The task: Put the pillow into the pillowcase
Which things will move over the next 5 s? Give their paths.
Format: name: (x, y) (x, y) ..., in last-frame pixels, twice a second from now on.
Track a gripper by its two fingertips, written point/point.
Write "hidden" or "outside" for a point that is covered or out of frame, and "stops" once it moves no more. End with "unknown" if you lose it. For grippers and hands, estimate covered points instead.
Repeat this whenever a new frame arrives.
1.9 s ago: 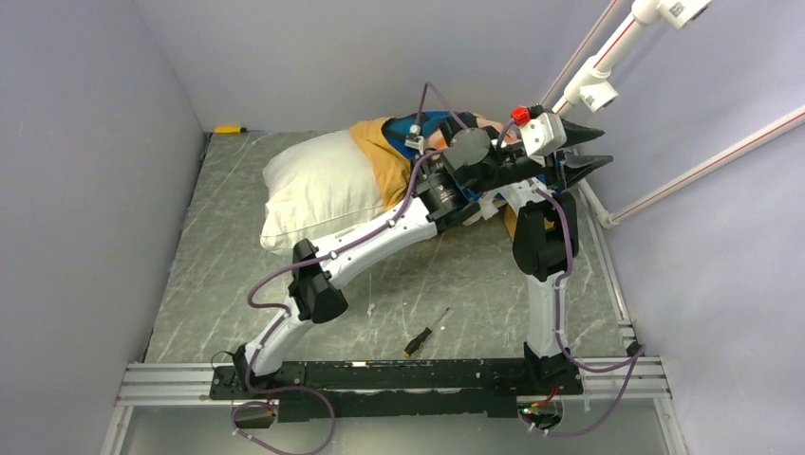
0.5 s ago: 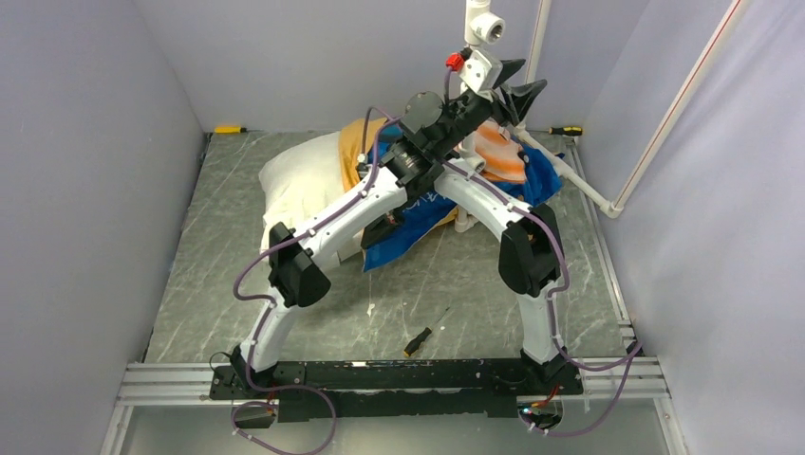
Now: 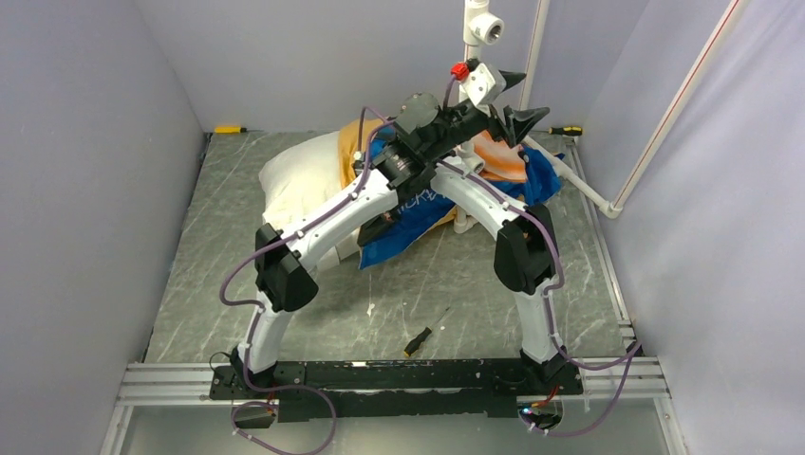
white PVC pipe stand: (478, 126) (490, 126) (525, 126) (567, 136) (596, 148) (586, 138) (550, 130) (506, 131) (495, 131) (485, 131) (481, 131)
robot's left gripper: (523, 76)/(546, 107) (505, 78)/(527, 121) (467, 58)/(498, 101) (480, 84)/(499, 129) (522, 146)/(518, 196) (552, 162)/(555, 182) (551, 126)/(558, 140) (519, 87)/(529, 95) (494, 87)/(505, 95) (470, 81)/(483, 90) (478, 80)/(491, 93)
robot's right gripper: (358, 245)/(359, 245) (350, 243)/(351, 243) (351, 246)/(351, 246) (352, 247)/(352, 247) (352, 250)/(352, 250) (353, 249)/(354, 249) (356, 255)/(356, 255) (348, 271)/(348, 271) (344, 275)/(344, 275) stops

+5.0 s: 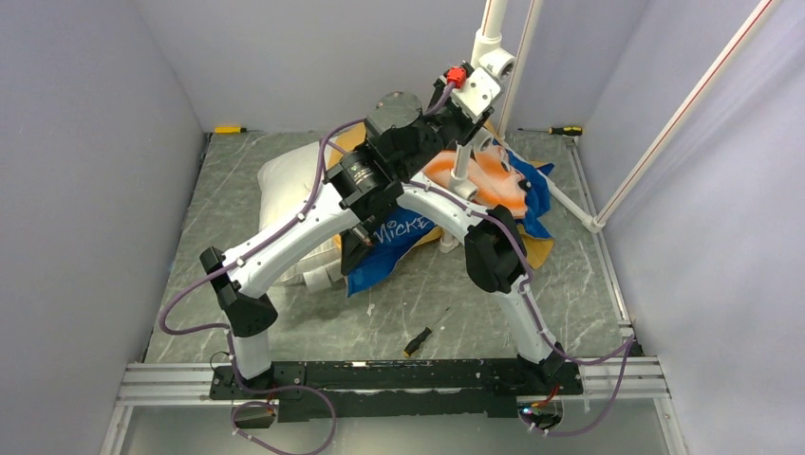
white pillow: (372, 201) (372, 201) (372, 201) (369, 199) (368, 193) (360, 187) (341, 197) (340, 208) stops
blue and orange Mickey pillowcase: (435, 195) (435, 195) (434, 195) (431, 193) (427, 189) (416, 179) (388, 189) (379, 203) stops
robot's left gripper: (478, 80)/(492, 94) (457, 70)/(487, 108) (380, 81)/(419, 115) (220, 152)/(269, 147) (255, 243)/(285, 222) (258, 204)/(258, 204) (245, 232)/(245, 232) (252, 241)/(252, 241) (251, 241)/(251, 241) (255, 247)/(255, 247) (270, 250)/(270, 250)
robot's right gripper: (342, 275)/(343, 275) (342, 275)/(343, 275) (341, 274)/(342, 274) (331, 266)/(331, 266) (319, 247)/(319, 247) (289, 199)/(289, 199) (264, 236)/(265, 238) (298, 202)/(324, 190) (286, 158)/(313, 153) (273, 145)/(289, 158) (269, 155)/(269, 155)

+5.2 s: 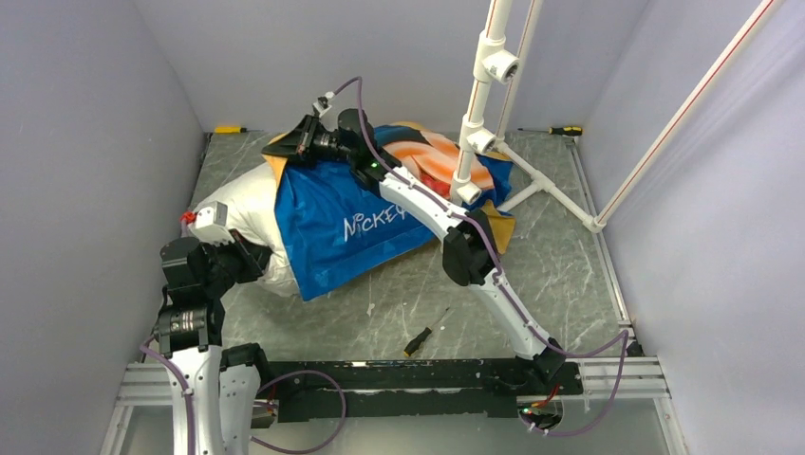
white pillow: (337, 210) (327, 206) (326, 211) (325, 216) (333, 208) (339, 211) (340, 218) (341, 215) (334, 202) (312, 176) (273, 173)
blue and orange Mickey pillowcase: (377, 202) (360, 185) (362, 187) (365, 190) (379, 185) (388, 191) (396, 195) (397, 192) (388, 179) (371, 159) (348, 231)
robot's left gripper: (273, 248)/(273, 248) (271, 238)/(289, 233) (190, 275)/(225, 243) (232, 268)/(246, 242) (295, 206)/(295, 206) (285, 208)/(285, 208) (288, 223)/(288, 223) (296, 226)/(296, 226) (314, 200)/(314, 200) (298, 165)/(298, 165) (307, 78)/(307, 78)
robot's right gripper: (262, 153)/(262, 153) (247, 198)/(248, 198) (259, 202)/(259, 202) (262, 204)/(262, 204) (268, 190)/(268, 190) (275, 195)/(279, 198) (289, 162)/(304, 165) (311, 155)/(314, 156) (280, 137)/(280, 137) (264, 139)/(264, 139) (260, 89)/(260, 89)

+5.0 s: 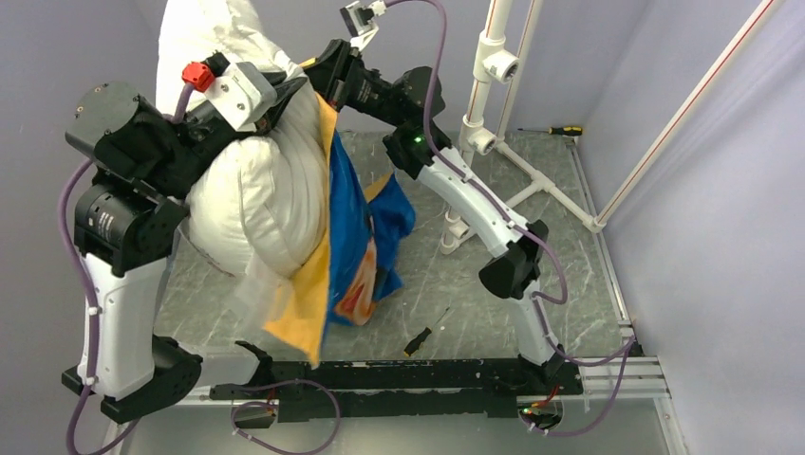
white pillow: (269, 173) (302, 180) (292, 183) (269, 186) (260, 189) (256, 188) (247, 188) (245, 175) (268, 173) (275, 187) (274, 196)
blue and orange Mickey pillowcase: (346, 239) (350, 249) (348, 249) (341, 241) (335, 241) (339, 250) (339, 241) (350, 221) (355, 219) (353, 225) (352, 229)
robot's left gripper: (313, 72)/(313, 72) (354, 114)/(354, 114) (328, 123)/(328, 123) (276, 125)/(276, 125) (268, 131)/(268, 131) (266, 132)/(266, 132) (263, 129)/(263, 129) (258, 100)/(258, 100) (280, 101)/(280, 101) (277, 124)/(277, 124) (269, 129)/(269, 129)
robot's right gripper: (262, 86)/(262, 86) (306, 106)/(306, 107) (304, 110)/(304, 110) (295, 100)/(298, 105) (332, 139)/(350, 146) (331, 204)/(349, 215) (316, 177)/(316, 177) (292, 127)/(291, 127) (291, 123)/(291, 123) (311, 128)/(325, 129) (347, 228)/(367, 231)

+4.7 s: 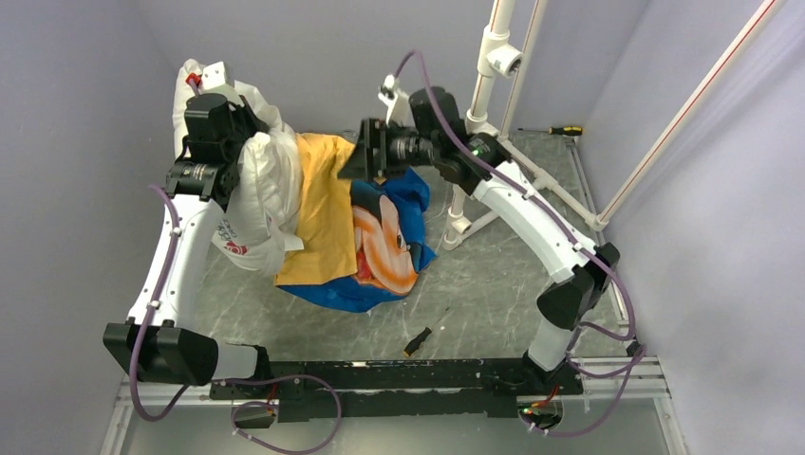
white pillow: (274, 196) (274, 196) (274, 196) (272, 197) (270, 197) (280, 206) (298, 220) (311, 229) (314, 233) (315, 230) (317, 223)
blue and orange Mickey pillowcase: (352, 229) (352, 230) (352, 231) (351, 232) (351, 232) (358, 220) (370, 200) (365, 207) (370, 213) stops
robot's left gripper: (268, 128)/(268, 128) (269, 129)/(269, 129) (268, 129)/(268, 129) (264, 132)/(264, 132) (263, 135)/(263, 135) (244, 129)/(244, 129) (213, 183)/(213, 183) (214, 209)/(214, 209) (219, 212)/(219, 212) (224, 211)/(224, 211) (225, 196)/(225, 196)
robot's right gripper: (339, 174)/(359, 173) (335, 229)/(348, 235) (301, 211)/(301, 211) (341, 225)/(358, 227) (332, 240)/(332, 240) (292, 174)/(293, 174) (290, 155)/(291, 156) (326, 140)/(341, 138) (374, 226)/(391, 227) (361, 230)/(365, 232) (308, 210)/(308, 210)

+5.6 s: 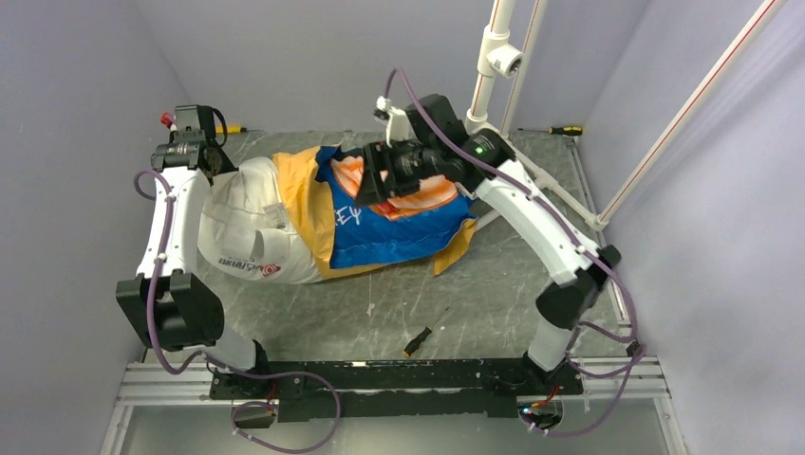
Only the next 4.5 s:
white pillow: (320, 215) (319, 214) (317, 210) (321, 203) (319, 210) (299, 207) (283, 190) stops
blue and orange Mickey pillowcase: (377, 211) (376, 209) (374, 204) (378, 174) (383, 158) (370, 155) (353, 146) stops
white PVC pipe stand: (484, 127) (484, 127) (484, 127) (484, 127) (484, 127) (490, 129) (507, 133) (505, 132) stops
robot's left gripper: (228, 182)/(228, 182) (232, 180)/(232, 180) (229, 178)/(229, 178) (236, 195)/(236, 195) (198, 185)/(234, 159) (190, 186)/(231, 162) (221, 276)/(253, 248) (223, 257)/(249, 230) (247, 236)/(247, 236) (259, 235)/(259, 235)
robot's right gripper: (354, 204)/(376, 198) (331, 255)/(350, 245) (315, 234)/(315, 234) (288, 161)/(288, 161) (307, 137)/(307, 137) (308, 125)/(312, 128) (330, 109)/(352, 100) (319, 161)/(343, 154) (296, 185)/(323, 168) (333, 173)/(338, 171)

